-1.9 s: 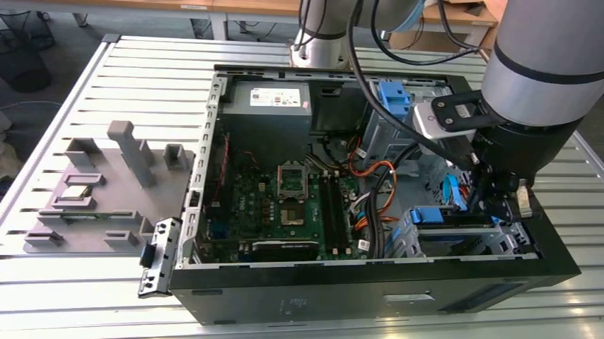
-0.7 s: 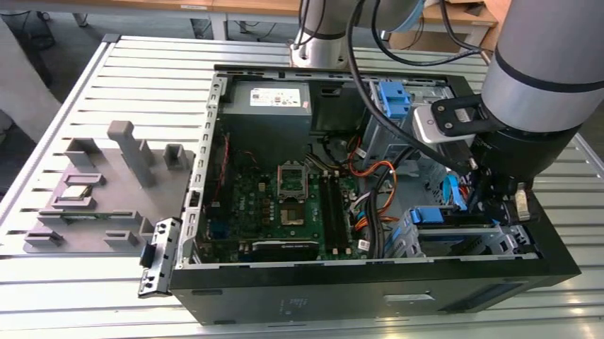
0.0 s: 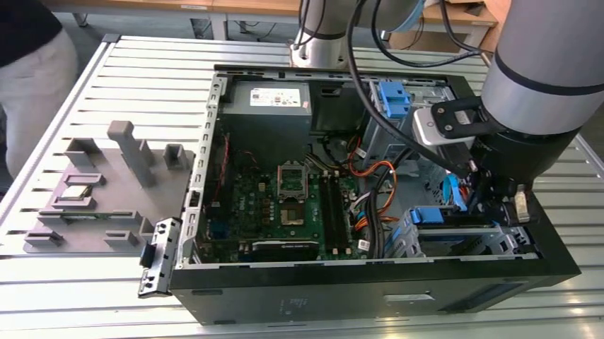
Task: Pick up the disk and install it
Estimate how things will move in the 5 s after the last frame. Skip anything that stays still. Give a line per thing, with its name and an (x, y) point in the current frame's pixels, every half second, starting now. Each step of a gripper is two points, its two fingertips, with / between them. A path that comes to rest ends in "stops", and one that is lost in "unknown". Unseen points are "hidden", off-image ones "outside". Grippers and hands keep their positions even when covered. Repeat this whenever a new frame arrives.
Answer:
gripper: (479, 205)/(481, 210) (479, 206)/(481, 211) (479, 207)/(481, 212) (478, 207)/(480, 212) (477, 205)/(481, 215) (479, 202)/(484, 213) (485, 196)/(490, 206) (489, 192)/(494, 203) (488, 192)/(493, 203) (477, 194)/(482, 205) (464, 196)/(469, 206)

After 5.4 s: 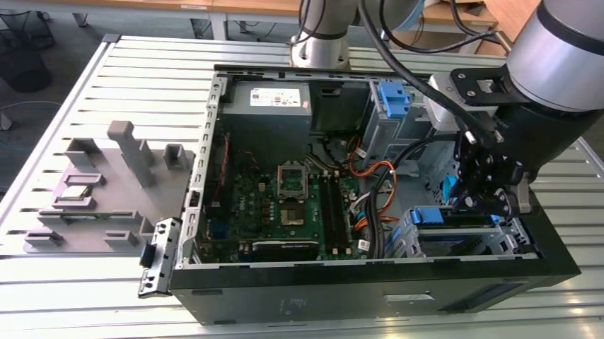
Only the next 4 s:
gripper: (461, 196)/(465, 207) (457, 197)/(461, 207) (456, 197)/(460, 207) (458, 197)/(462, 207) (465, 196)/(469, 207) (472, 196)/(477, 207) (473, 196)/(478, 206) (477, 192)/(481, 202) (479, 188)/(484, 199)

